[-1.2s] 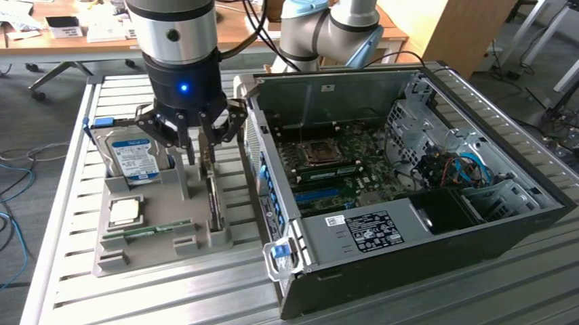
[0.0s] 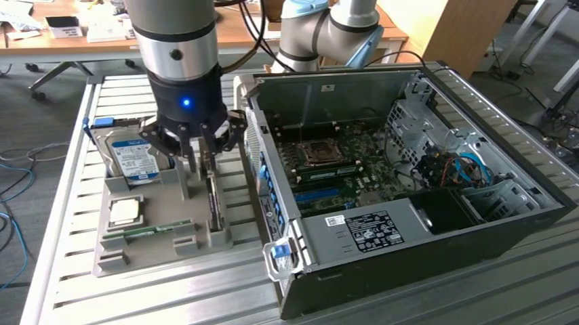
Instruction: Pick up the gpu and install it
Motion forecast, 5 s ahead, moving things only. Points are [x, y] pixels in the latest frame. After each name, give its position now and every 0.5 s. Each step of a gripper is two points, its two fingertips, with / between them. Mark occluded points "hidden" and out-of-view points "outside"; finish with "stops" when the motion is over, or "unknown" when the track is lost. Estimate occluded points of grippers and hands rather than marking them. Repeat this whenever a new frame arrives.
gripper: [212, 167]/[195, 169] [213, 168]/[195, 170] [215, 169]/[197, 171] [215, 173]/[198, 175] [216, 176]/[199, 178] [217, 179]/[200, 180] [217, 179]/[200, 180] [219, 178]/[197, 180] [219, 181]/[198, 183] stops

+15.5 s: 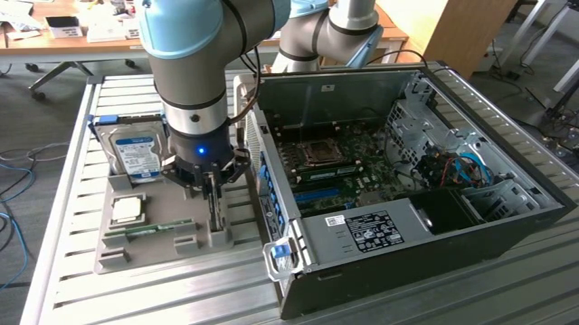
graphics card: [212, 188] [212, 188] [212, 188] [212, 188] [212, 188] [212, 187] [211, 184] [210, 180] [209, 174] [208, 168] [208, 165]
gripper: [218, 195]/[207, 196] [218, 195]/[207, 196] [217, 194]/[207, 196] [217, 194]/[207, 196] [217, 194]/[207, 196] [217, 193]/[207, 195] [217, 191]/[207, 192] [216, 186]/[206, 188] [216, 181]/[205, 182] [215, 174]/[204, 175] [215, 169]/[203, 171]

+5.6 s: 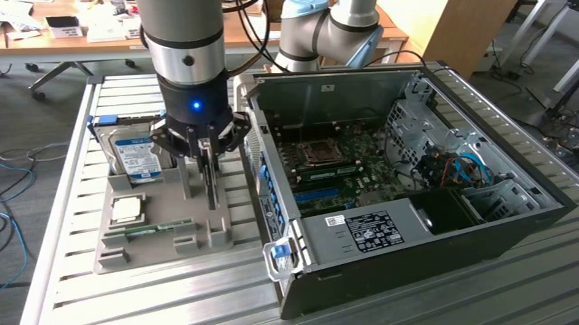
graphics card: [207, 162] [207, 160] [207, 157] [206, 154] [205, 150] [205, 145] [204, 141] [204, 136] [204, 131] [203, 128] [203, 126]
gripper: [214, 167]/[203, 169] [214, 166]/[203, 167] [214, 163]/[202, 164] [214, 160]/[202, 161] [213, 155]/[201, 157] [213, 151]/[201, 152] [212, 147]/[200, 148] [212, 142]/[199, 143] [211, 137]/[199, 139] [211, 134]/[198, 135] [211, 132]/[198, 134]

